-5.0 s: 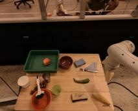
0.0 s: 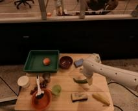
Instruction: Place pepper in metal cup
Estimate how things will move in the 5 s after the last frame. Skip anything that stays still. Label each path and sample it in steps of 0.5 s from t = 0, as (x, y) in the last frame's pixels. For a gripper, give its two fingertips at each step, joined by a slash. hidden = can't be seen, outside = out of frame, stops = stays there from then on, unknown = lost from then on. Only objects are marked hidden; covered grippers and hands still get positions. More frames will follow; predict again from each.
green chili pepper: (82, 81) (81, 81) (79, 81) (78, 81) (77, 81) (76, 81) (74, 81) (73, 80) (72, 80) (71, 80) (70, 80)
robot's right gripper: (90, 85)/(81, 74) (90, 86)/(81, 75) (90, 86)/(81, 75) (91, 87)/(81, 76) (90, 86)/(83, 77) (89, 84)/(86, 80) (86, 79)/(85, 78) (85, 77)/(85, 77) (83, 76)/(82, 75) (79, 75)/(78, 75) (74, 75)/(73, 74)

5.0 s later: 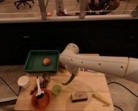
green chili pepper: (70, 80) (67, 80) (65, 80) (62, 81) (60, 81) (57, 81) (55, 81) (52, 81) (50, 81) (47, 81) (45, 81)
robot's right gripper: (74, 75)/(73, 74) (71, 75)/(70, 75) (68, 74)/(67, 74) (65, 74)/(64, 74) (63, 74)/(62, 74) (60, 74)/(59, 74) (56, 75)/(55, 75) (54, 75)/(53, 75) (51, 75)/(50, 75) (48, 75)/(48, 75) (46, 75)/(45, 75)

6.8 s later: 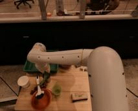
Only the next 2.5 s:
robot's right gripper: (46, 73)/(45, 73) (50, 72)/(44, 72) (55, 72)/(40, 71) stops

